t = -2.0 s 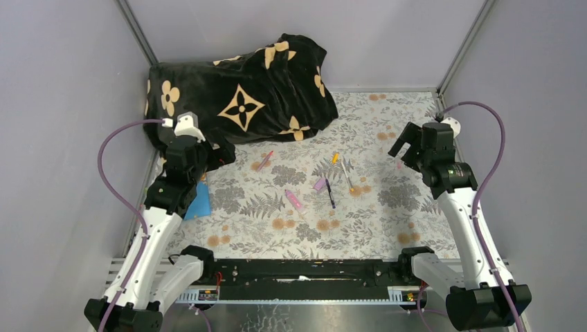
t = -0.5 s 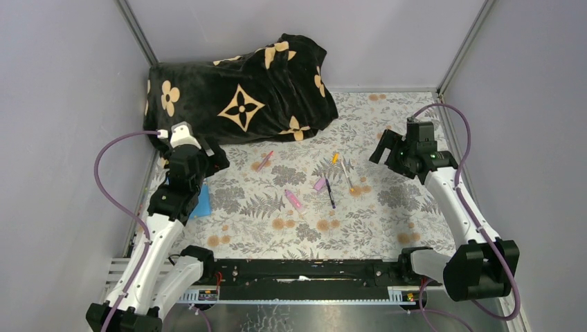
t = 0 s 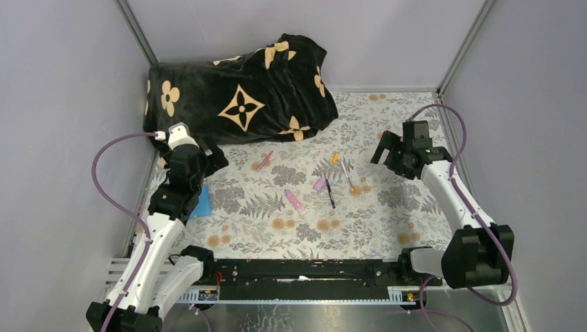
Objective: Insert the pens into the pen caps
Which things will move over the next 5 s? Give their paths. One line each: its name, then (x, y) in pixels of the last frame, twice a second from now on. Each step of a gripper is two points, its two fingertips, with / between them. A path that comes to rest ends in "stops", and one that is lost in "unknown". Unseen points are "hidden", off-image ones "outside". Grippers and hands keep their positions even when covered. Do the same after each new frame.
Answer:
pink highlighter pen: (294, 201) (294, 201) (294, 201) hidden hidden hidden (289, 200) (286, 185) (286, 173) stops
robot's left gripper: (196, 161)/(220, 150) (196, 162)/(220, 151) (199, 163)/(223, 152) (201, 163)/(225, 153) (201, 163)/(226, 153) (202, 164)/(226, 153) (203, 161)/(226, 150) (233, 161)/(249, 151) (270, 170)/(285, 164) (281, 170)/(290, 167) (287, 170)/(293, 168)
robot's right gripper: (373, 161)/(396, 171) (325, 177)/(349, 175) (292, 203)/(312, 194) (293, 214)/(307, 203) (296, 214)/(307, 205) (297, 213)/(304, 208) (301, 214)/(306, 210) (286, 195)/(292, 192) (285, 187)/(291, 185) stops

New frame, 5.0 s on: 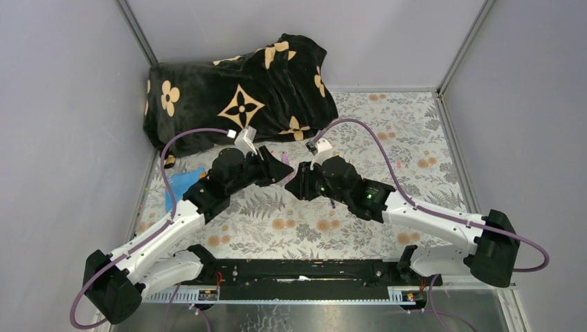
pink highlighter pen: (287, 169) (286, 168) (275, 168) (256, 167) (237, 167) stops
lilac pen cap: hidden hidden hidden hidden hidden (319, 184) (319, 184) (319, 184) (318, 187) (313, 190) (297, 194)
robot's left gripper: (286, 170)/(293, 168) (288, 168)/(295, 166) (292, 167)/(293, 167) (273, 163)/(275, 163) (243, 168)/(245, 168) (238, 170)/(240, 170) stops
robot's right gripper: (287, 185)/(292, 183) (286, 184)/(291, 182) (285, 185)/(294, 181) (297, 185)/(317, 179) (299, 185)/(321, 179) (299, 181)/(321, 174) (303, 182)/(324, 175) (304, 186)/(324, 177) (303, 188)/(323, 181) (300, 193)/(319, 187) (290, 206)/(309, 198)

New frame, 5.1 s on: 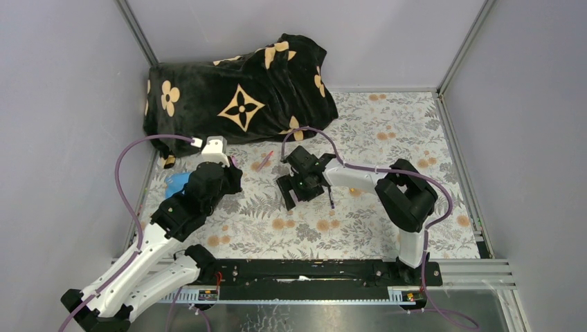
pink highlighter pen: (234, 170) (234, 170) (234, 170) (234, 170) (234, 170) (238, 169) (260, 157) (301, 175) (307, 174) stops
lilac pen cap: (293, 195) (288, 202) (290, 200) (294, 200) (297, 200) (299, 195) (308, 164) (328, 146) (326, 150) (321, 153) (317, 155)
robot's left gripper: (239, 171)/(240, 171) (239, 171)/(241, 171) (239, 171)/(241, 171) (239, 171)/(241, 171) (239, 171)/(241, 171) (245, 170)/(247, 170) (270, 157)/(271, 158) (309, 179)/(311, 180) (315, 178)/(316, 179) stops
robot's right gripper: (289, 209)/(308, 200) (283, 218)/(302, 208) (285, 205)/(304, 196) (289, 200)/(303, 194) (294, 199)/(301, 196) (296, 193)/(302, 191) (306, 153)/(312, 152) (329, 137)/(334, 137) (325, 141)/(331, 142) (320, 144)/(326, 144) (317, 145)/(322, 145)

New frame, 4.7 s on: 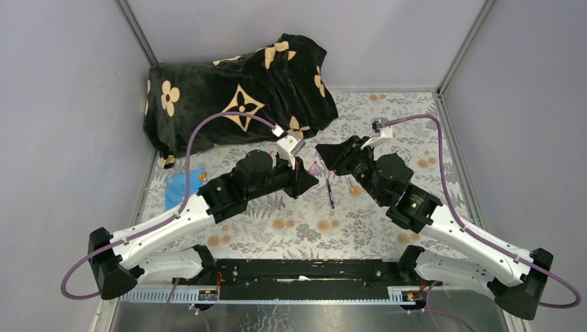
pink highlighter pen: (309, 174) (309, 174) (307, 173) (306, 172) (305, 171) (303, 171) (301, 167) (296, 156) (291, 152) (287, 148) (286, 147)
lilac pen cap: (319, 153) (316, 157) (312, 160) (310, 160) (308, 160) (305, 160) (302, 157) (298, 144) (291, 139) (284, 133) (283, 131)
robot's left gripper: (317, 178)/(318, 179) (316, 177)/(318, 178) (315, 176)/(316, 177) (312, 172)/(314, 173) (311, 170)/(313, 171) (308, 170)/(310, 170) (306, 167)/(308, 168) (304, 159)/(305, 160) (296, 151)/(297, 151) (292, 147)/(294, 147) (293, 146)/(294, 147)
robot's right gripper: (318, 145)/(324, 145) (315, 147)/(321, 147) (312, 151)/(317, 151) (308, 150)/(313, 150) (307, 151)/(312, 150) (303, 152)/(308, 151) (298, 158)/(306, 155) (311, 157)/(324, 151) (302, 170)/(315, 157) (287, 172)/(297, 159) (283, 168)/(289, 160)

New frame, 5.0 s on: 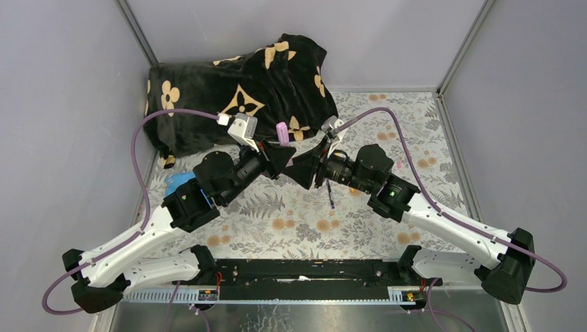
pink highlighter pen: (286, 147) (287, 144) (288, 142) (288, 141) (291, 146) (297, 155) (301, 165) (304, 171) (308, 174) stops
lilac pen cap: (283, 131) (284, 129) (285, 127) (286, 126) (290, 131) (299, 142) (305, 151) (308, 157) (313, 160) stops
robot's left gripper: (293, 146)/(294, 147) (293, 145)/(294, 146) (293, 145)/(299, 147) (296, 146)/(299, 147) (297, 150)/(299, 151) (308, 164)/(310, 166) (306, 171)/(307, 174) (311, 178)/(313, 181) (317, 181)/(318, 184) stops
robot's right gripper: (282, 169)/(289, 160) (284, 165)/(286, 161) (285, 162)/(288, 159) (286, 162)/(289, 159) (301, 174)/(309, 162) (314, 147)/(326, 132) (315, 137)/(322, 118) (318, 156)/(313, 131) (316, 161)/(310, 138) (314, 161)/(310, 144) (312, 158)/(310, 151)

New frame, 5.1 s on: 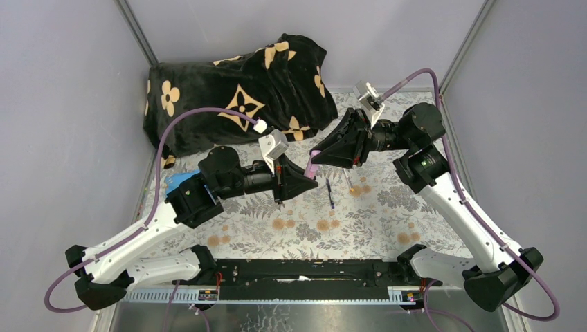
pink highlighter pen: (310, 172) (311, 173) (309, 183) (306, 191) (304, 196) (300, 175) (284, 166) (275, 160) hidden hidden (246, 185)
lilac pen cap: (315, 159) (316, 160) (312, 171) (309, 181) (308, 186) (302, 164) (285, 156) (276, 151) hidden hidden (247, 176)
robot's left gripper: (318, 179)/(319, 182) (318, 179)/(320, 182) (317, 188)/(318, 191) (311, 200)/(312, 203) (307, 207)/(308, 209) (310, 175)/(312, 178) (293, 169)/(296, 171) (256, 181)/(258, 181) (242, 190)/(244, 190) (239, 190)/(247, 191) (241, 174)/(259, 175)
robot's right gripper: (312, 158)/(310, 152) (314, 161)/(312, 154) (305, 173)/(304, 166) (303, 187)/(303, 180) (300, 194)/(300, 187) (301, 166)/(307, 148) (320, 170)/(338, 157) (320, 189)/(341, 183) (322, 194)/(344, 188) stops

